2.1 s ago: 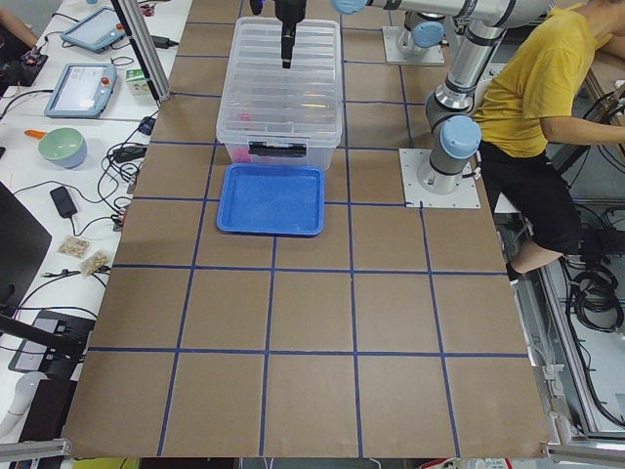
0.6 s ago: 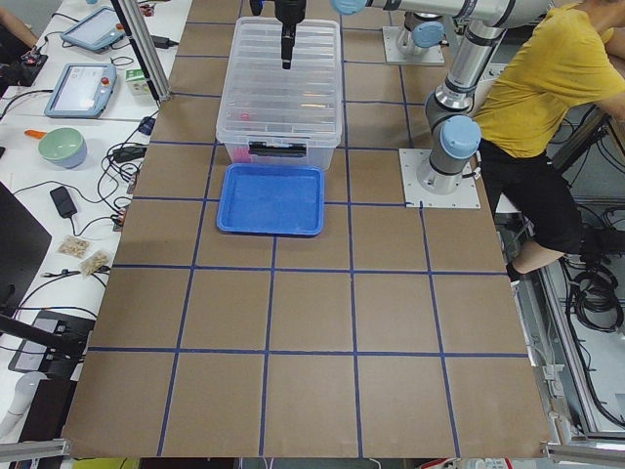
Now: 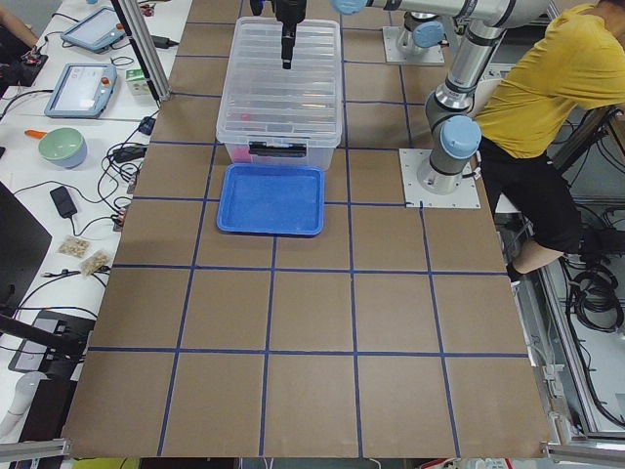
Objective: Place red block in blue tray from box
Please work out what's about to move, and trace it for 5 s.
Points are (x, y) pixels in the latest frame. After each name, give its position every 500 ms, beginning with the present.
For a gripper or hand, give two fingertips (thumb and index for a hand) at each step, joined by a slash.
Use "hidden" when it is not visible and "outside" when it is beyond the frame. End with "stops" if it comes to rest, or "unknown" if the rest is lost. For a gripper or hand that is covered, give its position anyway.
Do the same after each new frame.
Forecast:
clear plastic box lid: (283, 78) (283, 76) (283, 74) (284, 62) (285, 52) (286, 46) stops
green-handled reacher stick: hidden hidden hidden hidden hidden hidden hidden hidden (566, 220) (529, 242) (520, 236)
hand in image on the left: outside outside outside outside outside outside outside outside (561, 162)/(557, 178) (539, 173)/(530, 189) (532, 182)/(521, 198)
hand in image on the right: outside outside outside outside outside outside outside (560, 134)/(564, 142) (549, 153)/(551, 163) (539, 161)/(539, 172) (532, 177)/(529, 189)
robot's left gripper: (287, 70)/(289, 49) (287, 70)/(289, 49) (287, 69)/(289, 49) (287, 69)/(289, 49) (287, 69)/(289, 49) (287, 70)/(289, 50) (287, 70)/(290, 50) (290, 82)/(293, 62) (292, 113)/(294, 94) (292, 128)/(294, 108) (291, 134)/(294, 115)
robot's right gripper: (280, 23)/(283, 9) (279, 25)/(282, 12) (278, 22)/(280, 9) (278, 11)/outside (278, 5)/outside outside outside outside outside outside outside

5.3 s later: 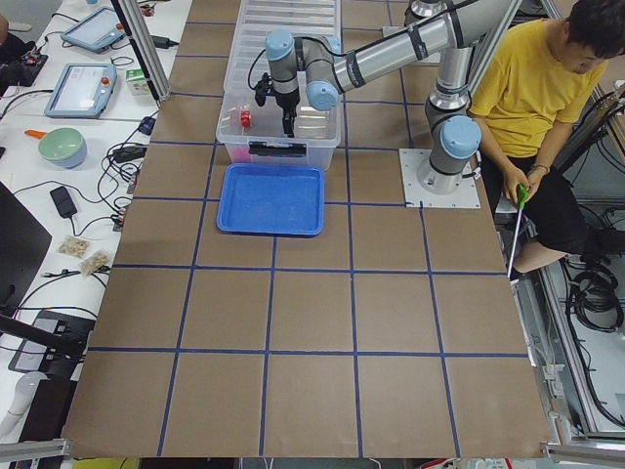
red block: hidden hidden hidden hidden hidden hidden hidden (280, 125) (276, 116) (270, 122) (267, 160)
green-handled reacher stick: (516, 233) (516, 229) (517, 229) (518, 230) (520, 230) (524, 231) (521, 232) (517, 227) (516, 220) stops
hand in image on the left: (527, 187)/(517, 203) (529, 187)/(517, 205) (532, 190)/(519, 207) (535, 190)/(522, 207) (537, 188)/(524, 205) (540, 185)/(527, 203) (536, 189)/(523, 207) (533, 190)/(519, 206) (551, 151)/(547, 160) (571, 102)/(580, 101) (572, 83)/(583, 81)
hand in image on the right: (527, 186)/(524, 198) (528, 186)/(526, 198) (530, 185)/(528, 197) (532, 183)/(530, 195) (533, 181)/(533, 193) (535, 179)/(538, 190) (532, 180)/(535, 192) (529, 180)/(531, 193) stops
robot's left gripper: (292, 138)/(294, 119) (293, 146)/(295, 127) (295, 149)/(297, 130) (297, 151)/(298, 132) (298, 154)/(299, 135) (297, 155)/(299, 140) (294, 152)/(295, 145) (289, 142)/(289, 134) (286, 115)/(287, 107) (275, 125)/(276, 116) (271, 173)/(273, 163)

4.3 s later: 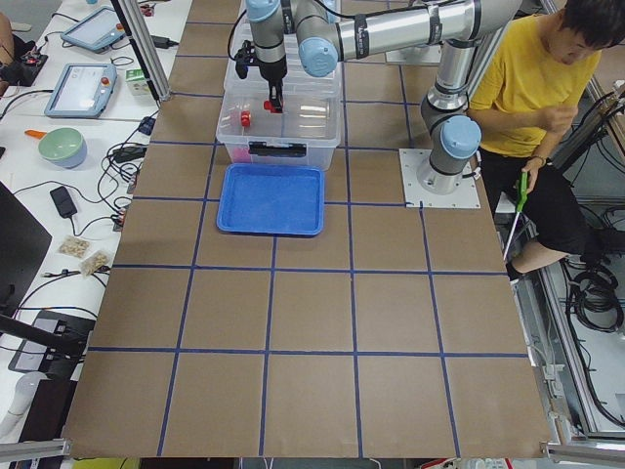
clear plastic box lid: (286, 43) (286, 43) (286, 43) (286, 43) (286, 43) (286, 43) (286, 45) (286, 51) (285, 60) (284, 69) (283, 74)
red block: (271, 106) (268, 144) (264, 183) (267, 196) (271, 201) stops
hand in image on the left: (570, 109)/(579, 109) (572, 91)/(582, 89) (573, 72)/(584, 69) (573, 69)/(586, 64) (573, 69)/(587, 64) (573, 73)/(587, 69) (574, 87)/(586, 84) (574, 86)/(586, 83) (574, 76)/(588, 74) (574, 68)/(589, 66) (577, 66)/(594, 63)
robot's left gripper: (279, 113)/(280, 105) (273, 151)/(275, 142) (269, 195)/(272, 186) (274, 207)/(276, 198) (278, 212)/(280, 200) (271, 206)/(276, 182) (266, 151)/(271, 126) (277, 82)/(283, 62) (287, 72)/(293, 54) stops
robot's right gripper: outside outside outside outside outside outside outside (301, 3)/outside (299, 10)/outside (299, 18)/(303, 5) (300, 22)/(303, 9)

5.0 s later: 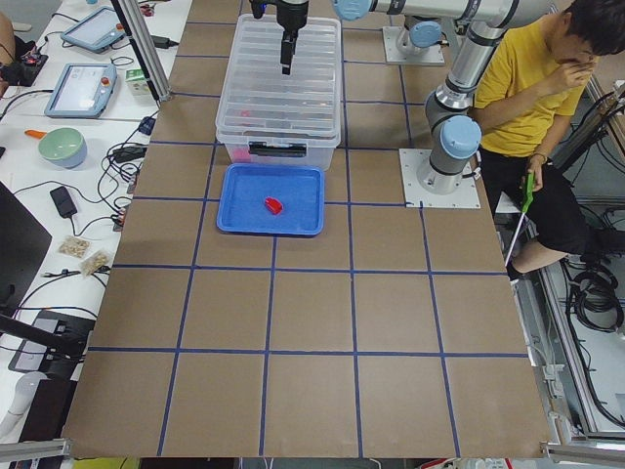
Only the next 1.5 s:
robot's right gripper: (300, 22)/(303, 8) (293, 12)/outside outside outside

